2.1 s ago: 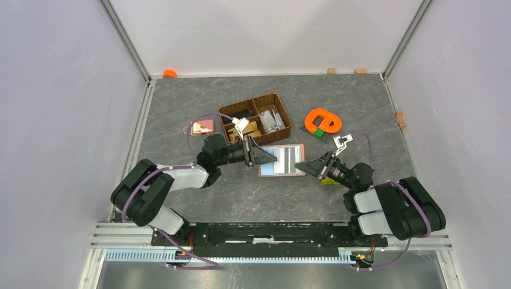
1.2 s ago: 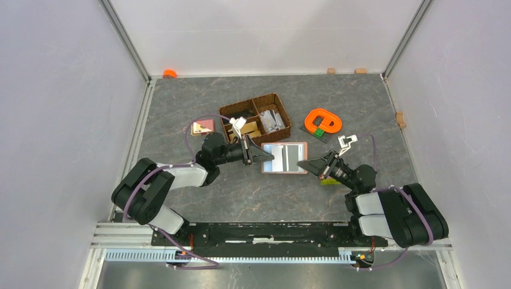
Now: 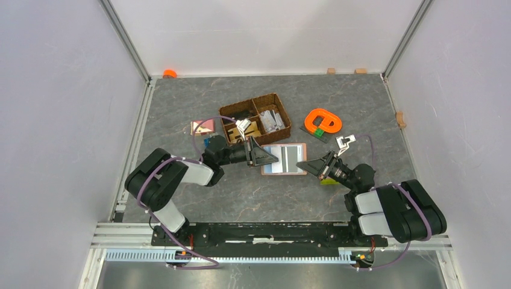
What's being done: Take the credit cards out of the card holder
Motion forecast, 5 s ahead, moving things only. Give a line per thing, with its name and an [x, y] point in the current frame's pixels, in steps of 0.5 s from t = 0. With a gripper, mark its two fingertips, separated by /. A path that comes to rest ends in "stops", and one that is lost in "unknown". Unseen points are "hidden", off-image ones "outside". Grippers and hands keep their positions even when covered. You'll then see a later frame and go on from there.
pink card holder with clear sleeves: [284, 159] [283, 159] [288, 157] [291, 157] [294, 157] [299, 155] [300, 154] [300, 154] [299, 153] [297, 153] [293, 152]
white card with black stripe: [278, 159] [276, 159] [272, 156] [268, 155] [268, 145] [272, 121] [269, 115] stops
black credit card: [291, 159] [291, 159] [294, 157] [296, 157] [298, 157] [301, 155] [303, 154] [303, 154] [302, 153] [301, 153] [298, 152]
robot's left gripper: [278, 160]/[278, 159] [277, 160]/[277, 160] [270, 155]/[270, 155] [266, 154]/[266, 154] [263, 149]/[263, 149] [275, 121]/[275, 121] [267, 112]/[267, 112] [264, 109]/[269, 105] [256, 121]/[269, 111] [248, 155]/[262, 151] [258, 151]/[269, 152]
robot's right gripper: [298, 163]/[298, 163] [298, 162]/[298, 162] [302, 160]/[302, 160] [304, 161]/[304, 161] [305, 162]/[305, 162] [310, 160]/[310, 160] [311, 159]/[311, 159] [311, 159]/[311, 159] [310, 158]/[310, 158] [309, 158]/[309, 158] [307, 155]/[307, 155]

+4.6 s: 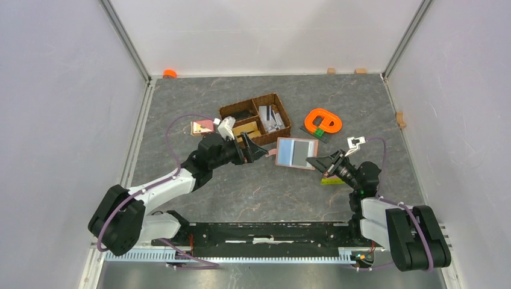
pink card holder with clear sleeves: [296, 153] [292, 151] [287, 158] [286, 156] [284, 155] [280, 156] [277, 157] [281, 160] [283, 163] stops
black credit card: [300, 153] [298, 151] [293, 158] [292, 156] [288, 155] [284, 156] [280, 157] [280, 160] [280, 163] [276, 167] [276, 166]
robot's left gripper: [253, 152]/[266, 151] [260, 151]/[271, 153] [266, 156]/[276, 157] [273, 153]/[273, 153] [271, 153]/[271, 153] [269, 153]/[269, 153] [270, 155]/[270, 155] [274, 158]/[274, 158] [277, 160]/[278, 160] [278, 164]/[288, 166] [272, 157]/[275, 156]
robot's right gripper: [308, 158]/[308, 158] [306, 156]/[306, 156] [301, 161]/[301, 161] [301, 159]/[301, 159] [300, 160]/[301, 159] [291, 159]/[291, 159] [289, 162]/[290, 161] [282, 168]/[288, 163] [285, 168]/[286, 167] stops

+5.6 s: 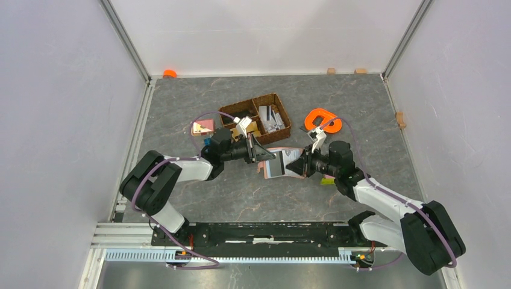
black credit card: [276, 164] [276, 164] [275, 163] [276, 163] [278, 162] [281, 162] [283, 162] [285, 161] [287, 161] [289, 160] [291, 159]
robot's right gripper: [287, 165]/[288, 165] [294, 157]/[301, 155] [296, 155]/[303, 151] [283, 168]/[287, 164] [285, 165]/[287, 163] [286, 165]/[286, 165] [290, 163]/[290, 163] stops

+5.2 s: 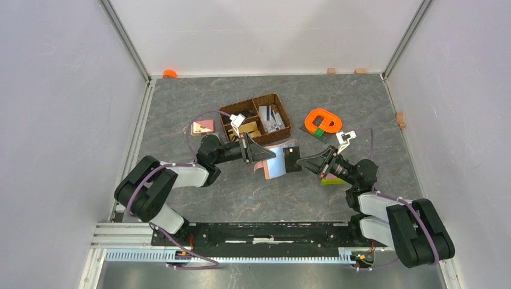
pink card holder with clear sleeves: [279, 159] [261, 154] [244, 149] [227, 145] [222, 145] [221, 146] [220, 146] [221, 147] [226, 147] [241, 151] [256, 155]
black credit card: [292, 159] hidden hidden hidden hidden hidden hidden [237, 117] stops
robot's left gripper: [276, 155]/[276, 155] [267, 150]/[267, 150] [241, 145]/[241, 145] [223, 143]/[223, 143] [217, 144]/[217, 144] [217, 144]/[217, 144] [216, 144]/[216, 144] [217, 145]/[217, 145] [220, 146]/[220, 146] [240, 150]/[240, 150] [254, 152]/[254, 152]
robot's right gripper: [298, 159]/[298, 159] [302, 157]/[302, 157] [288, 139]/[288, 139] [261, 118]/[261, 118] [248, 107]/[248, 107] [245, 106]/[245, 106] [243, 111]/[242, 106] [250, 115]/[261, 97] [259, 133]/[278, 121] [281, 150]/[302, 141] [287, 154]/[299, 147]

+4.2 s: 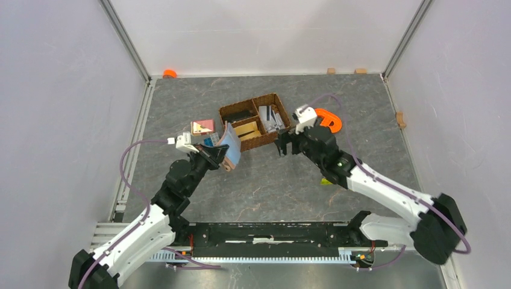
pink card holder with clear sleeves: [230, 146] [251, 156] [262, 155] [271, 158] stops
robot's left gripper: [227, 145]/[227, 145] [247, 152]/[247, 152] [258, 153]/[258, 153] [264, 159]/[264, 159] [264, 161]/[264, 161] [258, 154]/[258, 154] [258, 155]/[258, 155] [260, 157]/[260, 157] [252, 151]/[255, 152] [254, 151]/[256, 151] [261, 155]/[261, 155]
robot's right gripper: [276, 139]/[297, 129] [281, 156]/[299, 146] [284, 158]/[293, 149] [286, 160]/[290, 148] [284, 168]/[283, 158] [283, 165]/[283, 162] [284, 166]/[283, 158] [284, 158]/[285, 154] stops

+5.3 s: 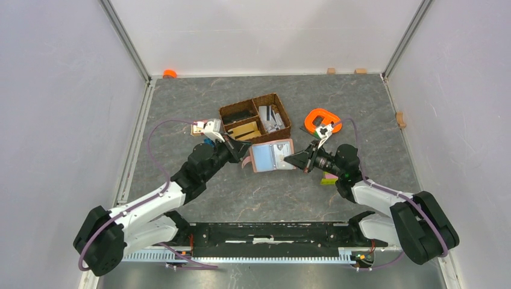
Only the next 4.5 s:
robot's left gripper: [251, 142]/[251, 142] [262, 149]/[262, 149] [273, 153]/[273, 153] [271, 153]/[271, 153] [274, 152]/[274, 152] [274, 152]/[275, 152] [275, 153]/[276, 153] stops

